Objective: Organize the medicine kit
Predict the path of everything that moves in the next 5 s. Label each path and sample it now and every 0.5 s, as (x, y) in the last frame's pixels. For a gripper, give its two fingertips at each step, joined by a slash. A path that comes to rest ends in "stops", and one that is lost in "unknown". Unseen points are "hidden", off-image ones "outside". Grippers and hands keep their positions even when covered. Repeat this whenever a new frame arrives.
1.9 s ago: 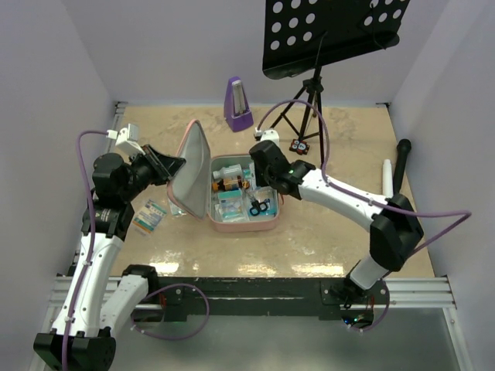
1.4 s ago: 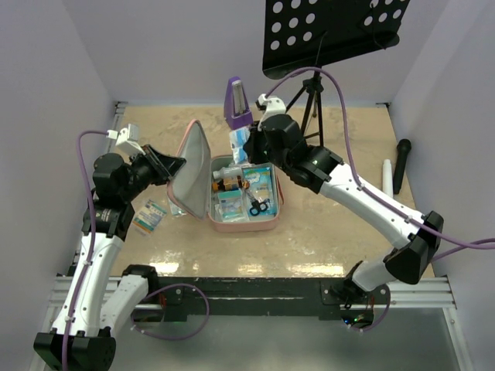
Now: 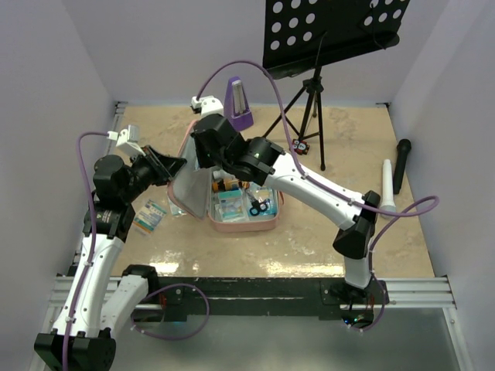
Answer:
white and blue wipe packet: (200, 157) hidden hidden hidden hidden hidden (195, 170) (197, 169) (197, 169) (193, 174) (189, 180)
robot's left gripper: (184, 160)/(185, 159) (184, 160)/(185, 160) (183, 160)/(184, 160) (183, 160)/(185, 160) (183, 159)/(185, 159) (180, 159)/(181, 159) (161, 164)/(163, 163) (160, 164)/(162, 164) (146, 173)/(158, 166) (135, 186)/(152, 175) (128, 211)/(140, 198)
robot's right gripper: (199, 151)/(199, 151) (195, 154)/(195, 154) (189, 159)/(198, 156) (204, 146)/(209, 144) (222, 199)/(228, 195) (227, 207)/(239, 201) (230, 211)/(243, 205) (233, 209)/(247, 203) (234, 210)/(248, 203) (233, 211)/(247, 204) (227, 214)/(240, 206)

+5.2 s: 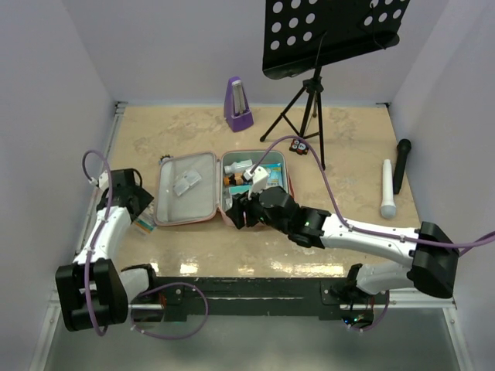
white and blue wipe packet: (186, 182) (184, 183) (182, 184) (179, 186) (176, 187) stops
striped bandage pack: (148, 217) (148, 217) (148, 209) (150, 187) (176, 197) (214, 235) (225, 253) stops
robot's left gripper: (132, 215)/(145, 201) (137, 223)/(149, 210) (140, 214)/(141, 212) (126, 196)/(126, 196) (186, 196)/(186, 196) (215, 232)/(215, 232) (216, 231)/(232, 233) (163, 212)/(186, 200) (146, 212)/(164, 195) (168, 206)/(182, 197) (175, 209)/(188, 201)
robot's right gripper: (227, 212)/(239, 203) (227, 213)/(239, 205) (228, 212)/(240, 204) (229, 213)/(241, 204) (239, 198)/(254, 191) (255, 190)/(271, 185) (257, 191)/(273, 187) (245, 199)/(260, 193) (238, 201)/(252, 194) (241, 216)/(255, 209) (242, 228)/(257, 221)

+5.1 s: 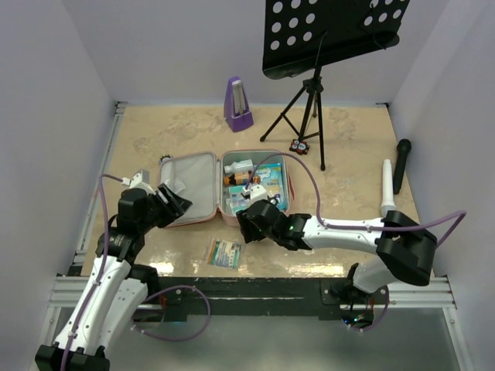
pink medicine kit case: (223, 188) (222, 182) (221, 176) (219, 172) (219, 171) (218, 170) (217, 169) (217, 168) (217, 166) stops
white and blue wipe packet: (174, 186) (170, 183) (166, 178) (163, 174) (161, 174) (159, 173) (154, 173) (150, 172) (147, 170) (147, 167) (146, 165)
robot's left gripper: (178, 210)/(190, 202) (186, 215)/(193, 211) (195, 219)/(195, 219) (185, 230)/(191, 225) (176, 224)/(188, 216) (174, 217)/(187, 210) (175, 212)/(189, 205) (174, 211)/(189, 204) (175, 206)/(190, 200) (175, 205)/(191, 198) (183, 199)/(186, 197)
robot's right gripper: (242, 230)/(257, 222) (233, 225)/(248, 218) (222, 218)/(237, 212) (219, 213)/(234, 207) (223, 207)/(238, 201) (231, 211)/(245, 204) (233, 209)/(247, 203) (235, 211)/(249, 204) stops

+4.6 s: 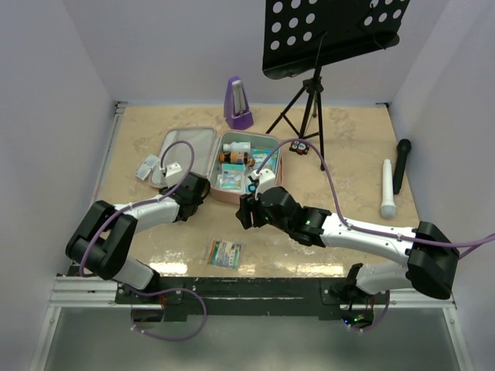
white and blue wipe packet: (147, 167) (146, 165) (146, 165) (146, 165) (146, 165) hidden (145, 165) (144, 166) (142, 165) (138, 153) (195, 189)
clear bag with teal pads: hidden hidden (195, 197) (233, 225) (234, 241) stops
robot's left gripper: (175, 204)/(191, 197) (184, 199)/(185, 199) (187, 198)/(187, 198) (224, 228)/(224, 228) (215, 229)/(236, 238) (148, 178)/(170, 166) (135, 176)/(152, 162) (133, 174)/(148, 162) (135, 173)/(136, 172) (128, 157)/(128, 157) (222, 196)/(222, 196)
robot's right gripper: (237, 213)/(251, 206) (237, 213)/(251, 206) (238, 213)/(252, 206) (244, 201)/(260, 195) (250, 202)/(266, 196) (247, 202)/(262, 196) (242, 208)/(256, 200) (243, 210)/(257, 203) (242, 210)/(257, 202) (245, 207)/(259, 200) (248, 207)/(263, 200)

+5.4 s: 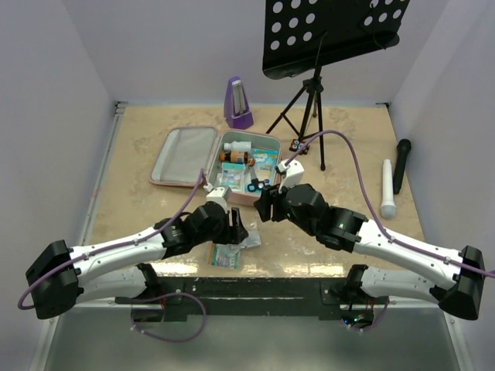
robot's left gripper: (231, 231)/(247, 233) (187, 204)/(209, 194) (170, 198)/(189, 182) (154, 203)/(169, 184) (151, 205)/(163, 185) (166, 201)/(170, 181) (167, 196)/(166, 178) (167, 183)/(166, 174) (168, 179)/(167, 177) (164, 168)/(164, 167) (169, 172)/(170, 171)
robot's right gripper: (255, 202)/(271, 196) (239, 196)/(254, 190) (249, 189)/(259, 186) (252, 192)/(259, 190) (255, 199)/(263, 197) (255, 199)/(263, 197) (254, 201)/(262, 199) (253, 202)/(262, 200) (254, 203)/(262, 201) (254, 205)/(263, 202) (255, 215)/(264, 212)

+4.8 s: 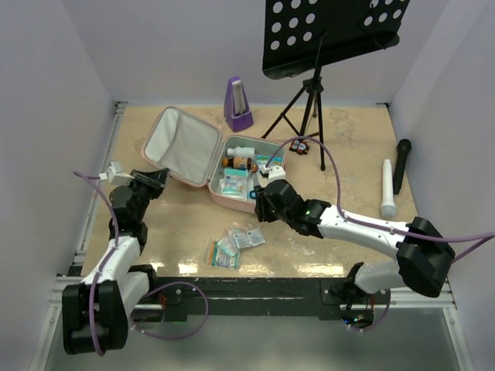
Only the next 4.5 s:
pink medicine kit case: (214, 160) (216, 162) (218, 164) (221, 168) (223, 166) (224, 166) (225, 167) (225, 169) (227, 169) (230, 168)
robot's left gripper: (166, 170)/(166, 169) (173, 177)/(174, 177) (174, 181)/(175, 181) (180, 187)/(181, 187) (184, 183)/(185, 183) (186, 184)/(187, 184) (187, 183)/(188, 183) (185, 185)/(190, 185) (157, 170)/(180, 166) (163, 153)/(180, 147)
robot's right gripper: (255, 210)/(264, 207) (254, 215)/(263, 212) (251, 199)/(262, 196) (257, 204)/(269, 201) (207, 153)/(223, 151) (186, 157)/(202, 154) (181, 153)/(195, 151) (189, 159)/(189, 159) (191, 160)/(191, 160) (197, 159)/(197, 159)

